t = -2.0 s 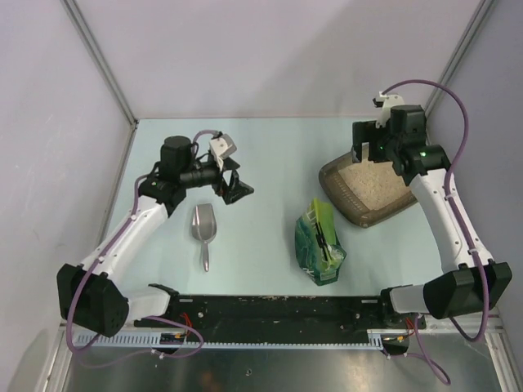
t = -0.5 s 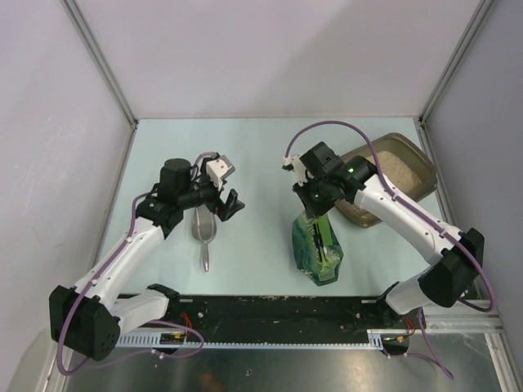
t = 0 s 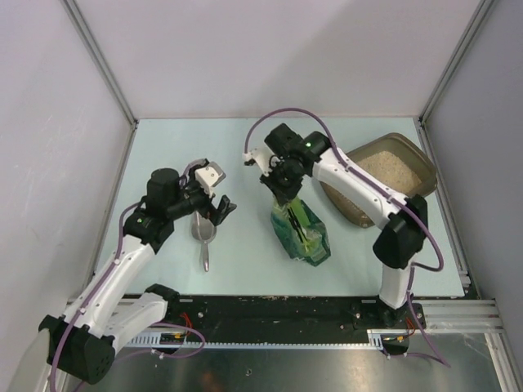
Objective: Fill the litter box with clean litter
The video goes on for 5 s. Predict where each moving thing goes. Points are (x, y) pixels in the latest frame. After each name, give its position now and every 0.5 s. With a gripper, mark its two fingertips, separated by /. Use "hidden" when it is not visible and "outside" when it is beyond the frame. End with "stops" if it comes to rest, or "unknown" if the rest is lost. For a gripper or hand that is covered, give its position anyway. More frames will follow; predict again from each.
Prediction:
green litter bag: (300, 231) (291, 223) (283, 215) (275, 208) (275, 200) (275, 191) stops
black bag clip: (297, 226) (291, 216) (286, 205) (281, 196) (283, 181) (284, 166) (290, 170) stops
robot's left gripper: (217, 183)/(236, 205) (213, 188)/(231, 212) (238, 161)/(245, 191) (266, 172)/(264, 193) (264, 186)/(264, 186) (263, 172)/(263, 172) (272, 174)/(273, 175) (230, 154)/(245, 176) (227, 166)/(243, 184) stops
robot's right gripper: (281, 203)/(281, 203) (256, 184)/(256, 182) (298, 148)/(316, 129) (336, 167)/(357, 156) (343, 162)/(364, 153) (325, 156)/(343, 144) (316, 172)/(324, 150) (294, 183)/(295, 162) (290, 180)/(290, 166) (290, 180)/(290, 168) (291, 176)/(291, 161)

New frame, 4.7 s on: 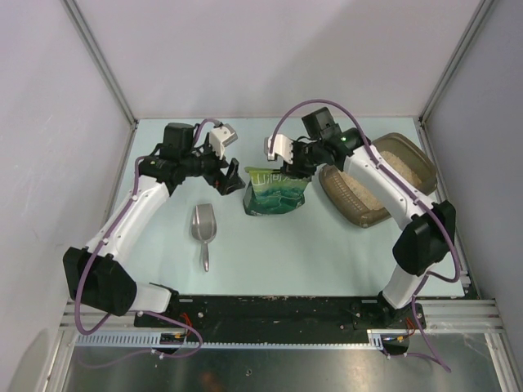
green litter bag: (275, 192) (275, 192) (275, 192) (275, 192) (275, 189) (275, 187) (275, 186) (275, 186) (275, 186) (275, 185) (275, 180)
black bag clip: (288, 171) (288, 171) (288, 171) (288, 171) (289, 172) (298, 209) (304, 249) (303, 256) stops
robot's left gripper: (230, 166)/(246, 184) (231, 165)/(246, 183) (232, 166)/(247, 184) (232, 167)/(247, 184) (233, 167)/(248, 185) (227, 165)/(244, 182) (209, 159)/(231, 167) (222, 162)/(240, 164) (227, 164)/(240, 156) (262, 160)/(267, 155) (263, 146)/(263, 146)
robot's right gripper: (290, 177)/(291, 162) (290, 175)/(291, 162) (290, 176)/(290, 163) (289, 174)/(289, 167) (290, 169)/(290, 168) (302, 210)/(302, 210) (306, 253)/(306, 251) (309, 247)/(312, 235) (315, 193)/(332, 174) (336, 163)/(360, 154) (295, 160)/(310, 144)

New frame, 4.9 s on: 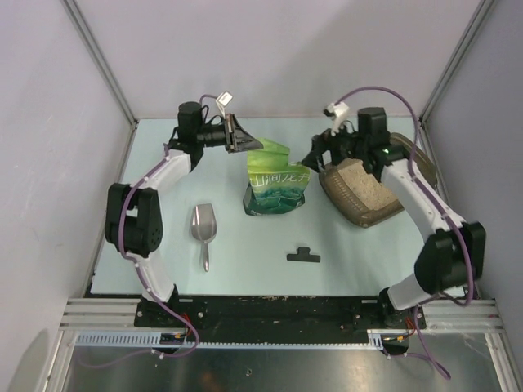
robot's left gripper: (263, 146)/(263, 146) (261, 147)/(261, 147) (256, 132)/(261, 143) (266, 153)/(268, 166) (272, 164)/(272, 164) (271, 165)/(271, 165) (271, 167)/(271, 167) (271, 166)/(271, 166) (273, 166)/(273, 166) (229, 129)/(244, 150) (182, 181)/(198, 186)
robot's right gripper: (303, 162)/(321, 147) (281, 154)/(285, 147) (274, 155)/(274, 155) (275, 155)/(275, 155) (286, 145)/(299, 129) (292, 161)/(310, 150) (287, 169)/(308, 162) (299, 162)/(324, 157) (311, 162)/(336, 159) (309, 132)/(338, 124) (313, 127)/(338, 118)

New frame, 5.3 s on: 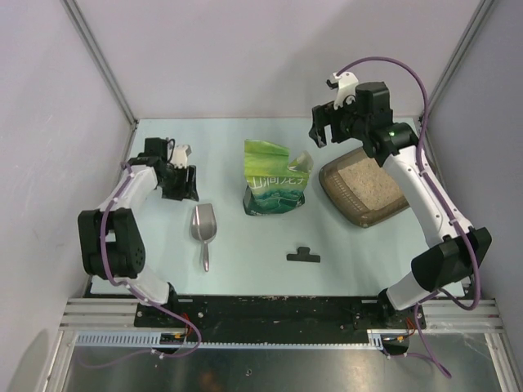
metal scoop: (204, 232) (204, 232) (203, 198) (202, 164) (201, 130) (200, 114) (227, 120) (237, 139) (238, 147) (247, 150) (265, 142)
robot's left gripper: (184, 199)/(198, 199) (194, 220)/(199, 220) (198, 215)/(198, 215) (187, 139)/(187, 139) (189, 110)/(189, 110) (189, 106)/(189, 106) (183, 115)/(194, 116) (213, 111)/(226, 138) (247, 132)/(247, 137) (238, 143)/(238, 143) (261, 128)/(261, 128)
robot's right gripper: (311, 133)/(334, 123) (313, 134)/(337, 122) (310, 139)/(332, 124) (263, 143)/(277, 122) (225, 156)/(234, 138) (208, 153)/(218, 138) (229, 142)/(230, 141) (260, 160)/(261, 158) (259, 164)/(260, 162) (305, 115)/(317, 105) (302, 119)/(308, 113)

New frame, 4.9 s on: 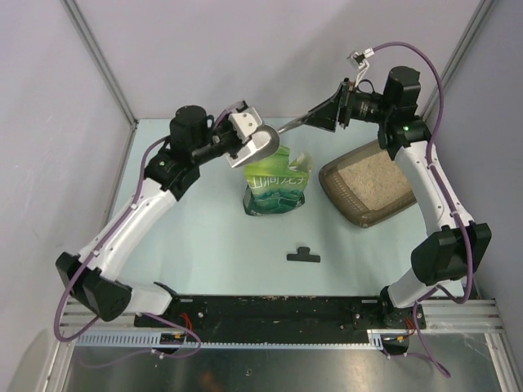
metal scoop: (263, 142) (278, 137) (281, 136) (299, 131) (317, 127) (315, 137) (312, 148) (309, 152) (306, 156) (304, 156) (302, 163)
robot's left gripper: (258, 128)/(258, 128) (276, 122)/(276, 122) (280, 120)/(280, 120) (243, 110)/(258, 132) (261, 138)/(268, 155) (267, 152)/(267, 152) (269, 157)/(269, 157) stops
robot's right gripper: (302, 119)/(308, 113) (295, 118)/(300, 115) (298, 120)/(300, 119) (333, 100)/(337, 97) (326, 114)/(331, 111) (322, 123)/(327, 118) (314, 138)/(318, 133) (310, 149)/(313, 143) (306, 147)/(311, 144) (305, 147)/(311, 146) (297, 161)/(303, 160)

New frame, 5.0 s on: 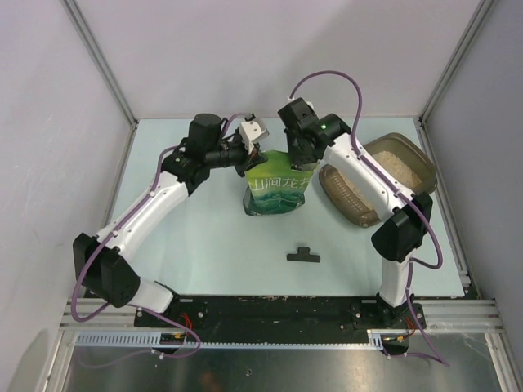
green litter bag: (277, 182) (277, 184) (276, 185) (278, 185) (280, 185) (283, 186) stops
metal scoop: (302, 164) (298, 170) (294, 176) (301, 173) (310, 168) (318, 163) (323, 163) (330, 164) (333, 165) (337, 165) (342, 165)
robot's right gripper: (296, 162)/(303, 161) (296, 173)/(302, 173) (296, 173)/(302, 174) (292, 165)/(296, 168) (313, 157)/(315, 161) (327, 156)/(329, 160) (336, 153)/(338, 157) (347, 155)/(348, 159) (349, 158)/(349, 162) (356, 157)/(356, 161) (362, 157)/(362, 161)

